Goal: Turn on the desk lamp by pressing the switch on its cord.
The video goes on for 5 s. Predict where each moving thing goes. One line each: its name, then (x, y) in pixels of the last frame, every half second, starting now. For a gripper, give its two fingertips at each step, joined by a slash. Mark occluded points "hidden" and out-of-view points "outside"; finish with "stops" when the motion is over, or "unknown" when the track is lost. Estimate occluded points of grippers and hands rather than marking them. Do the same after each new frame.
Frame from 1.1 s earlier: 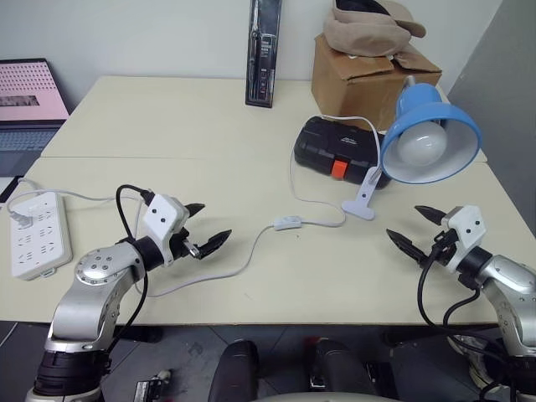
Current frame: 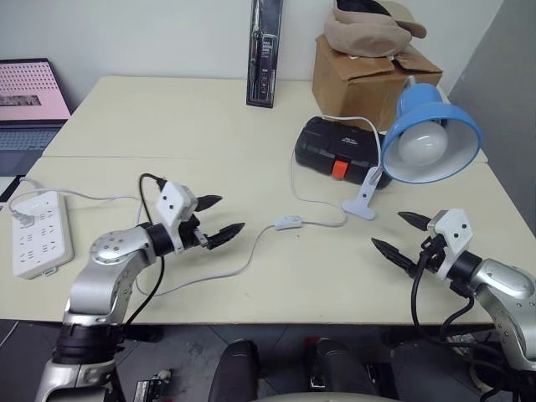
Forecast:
white inline cord switch: (288, 223) (288, 223) (288, 223) (295, 225) (305, 219) (313, 213) (322, 206) stops
left gripper: (223, 198)/(245, 224) (272, 209)/(285, 234) (278, 217)/(286, 234) (286, 221)/(291, 234) (295, 215)/(301, 228) (304, 208)/(311, 221) (312, 201)/(321, 214) stops
right gripper: (371, 239)/(397, 213) (346, 263)/(372, 234) (343, 263)/(370, 235) (347, 253)/(375, 229) (342, 235)/(365, 225) (333, 214)/(346, 217) (323, 193)/(327, 209) (321, 191)/(326, 209) (319, 191)/(324, 208) (320, 197)/(323, 205) (319, 196)/(323, 205)

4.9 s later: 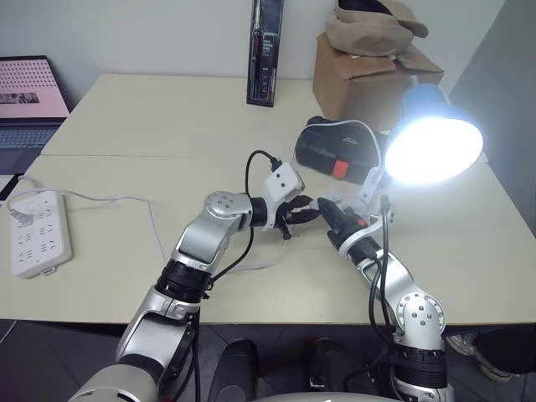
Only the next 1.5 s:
white inline cord switch: (323, 203) (311, 203) (292, 210) (292, 220)
left gripper: (313, 199)/(322, 212) (301, 199)/(308, 213) (282, 205)/(287, 219) (283, 214)/(287, 228)
right gripper: (318, 198)/(322, 204) (312, 216)/(324, 219) (311, 249)/(337, 229) (332, 247)/(358, 219)

